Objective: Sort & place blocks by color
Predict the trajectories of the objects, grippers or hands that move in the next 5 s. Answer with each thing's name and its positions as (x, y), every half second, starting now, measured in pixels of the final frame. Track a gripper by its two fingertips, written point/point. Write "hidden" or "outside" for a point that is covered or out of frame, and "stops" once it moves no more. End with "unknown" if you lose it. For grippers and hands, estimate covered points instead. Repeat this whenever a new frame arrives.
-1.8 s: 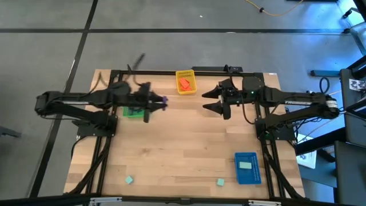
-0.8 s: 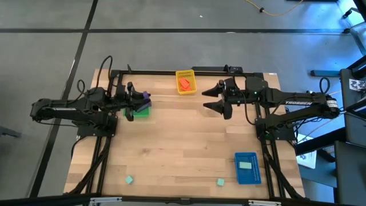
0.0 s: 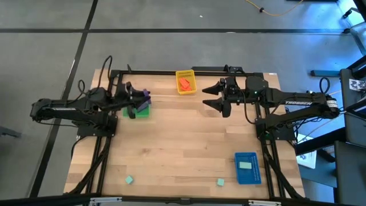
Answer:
purple block: (148, 96) (141, 90) hidden hidden hidden (136, 110) (136, 110) (136, 110) hidden hidden hidden
robot's left gripper: (150, 93)/(151, 96) (141, 89)/(143, 91) (137, 105)/(139, 107) (137, 108)/(140, 109) (135, 107)/(142, 109) (140, 90)/(146, 93) (153, 84)/(154, 93) (153, 87)/(155, 96) (154, 89)/(155, 99) (153, 86)/(154, 97) (153, 85)/(154, 96)
robot's right gripper: (203, 102)/(202, 91) (202, 103)/(202, 93) (202, 104)/(202, 94) (202, 104)/(202, 94) (202, 104)/(202, 94) (202, 104)/(202, 94) (202, 104)/(202, 94) (202, 104)/(202, 94) (203, 104)/(202, 93) (202, 137)/(200, 124) (211, 177)/(213, 163)

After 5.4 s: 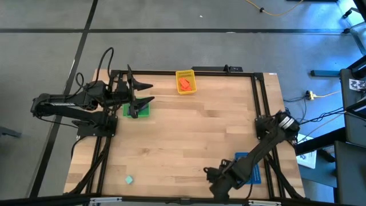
mint green cube: hidden hidden hidden hidden (208, 160) (202, 143) (191, 115) (189, 104) stops
robot's left gripper: (153, 86)/(154, 97) (153, 86)/(154, 97) (153, 85)/(154, 96) (153, 85)/(155, 96) (154, 88)/(154, 99) (155, 93)/(155, 103) stops
robot's right gripper: (218, 191)/(221, 177) (220, 188)/(222, 175) (220, 187)/(222, 174) (221, 183)/(222, 177) (216, 177)/(218, 172) (196, 145)/(196, 140) (187, 118)/(187, 113) (186, 108)/(187, 103) stops

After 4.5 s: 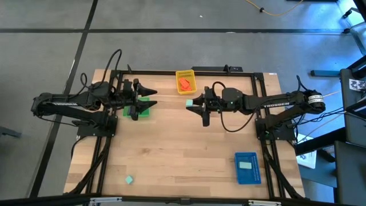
mint green cube: (189, 103) (191, 102) (192, 102) (192, 102) (192, 102) hidden hidden hidden hidden hidden (248, 170)
robot's right gripper: (186, 107)/(187, 103) (189, 107)/(189, 102) (189, 106)/(189, 102) (189, 106)/(189, 102) (189, 107)/(189, 102) (203, 137)/(203, 131) (244, 176)/(246, 171) (247, 176)/(248, 171) (247, 173)/(249, 169) (247, 171)/(249, 165) (249, 177)/(253, 165)

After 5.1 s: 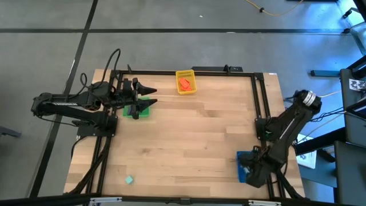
robot's left gripper: (157, 90)/(157, 100) (157, 94)/(156, 104) (157, 95)/(156, 104) (157, 94)/(156, 104) (157, 94)/(156, 104) (158, 100)/(156, 109) (144, 151)/(139, 161) (131, 175)/(124, 183) (132, 177)/(125, 185) stops
robot's right gripper: (249, 176)/(252, 163) (207, 144)/(212, 132) (190, 123)/(189, 108) (190, 120)/(190, 104) stops

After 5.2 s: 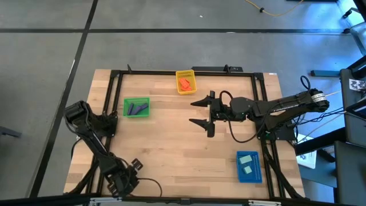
mint green cube: hidden hidden (164, 106) (171, 107) (181, 109) (188, 109) (195, 107) (205, 106) (206, 112) (223, 140) hidden
robot's left gripper: (133, 178)/(130, 182) (152, 144)/(150, 149) (163, 107)/(162, 112) (181, 108)/(181, 111) (191, 111)/(191, 114) (191, 108)/(191, 110) (189, 101)/(188, 105) (168, 97)/(167, 103) (159, 96)/(157, 104) stops
robot's right gripper: (189, 119)/(191, 104) (189, 119)/(191, 104) (189, 120)/(191, 104) (183, 119)/(185, 103) (182, 118)/(184, 103) (182, 113)/(184, 105) (188, 109)/(189, 103) (202, 109)/(204, 103) (200, 113)/(201, 107) (215, 140)/(214, 134) (248, 178)/(249, 173)

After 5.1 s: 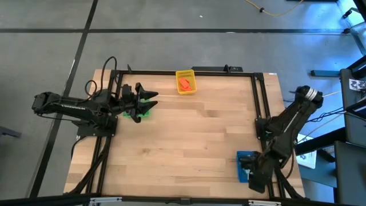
robot's left gripper: (158, 94)/(158, 101) (158, 94)/(158, 101) (158, 93)/(158, 100) (158, 93)/(158, 100) (158, 93)/(158, 100) (158, 95)/(158, 103) (155, 96)/(154, 103) (155, 100)/(154, 105) (143, 102)/(143, 102) (138, 107)/(138, 107) (141, 113)/(141, 113)
robot's right gripper: (249, 180)/(250, 175) (244, 178)/(245, 172) (243, 176)/(244, 171) (244, 178)/(245, 170) (250, 177)/(251, 166) (213, 136)/(216, 126) (204, 112)/(204, 108) (208, 107)/(208, 107) stops

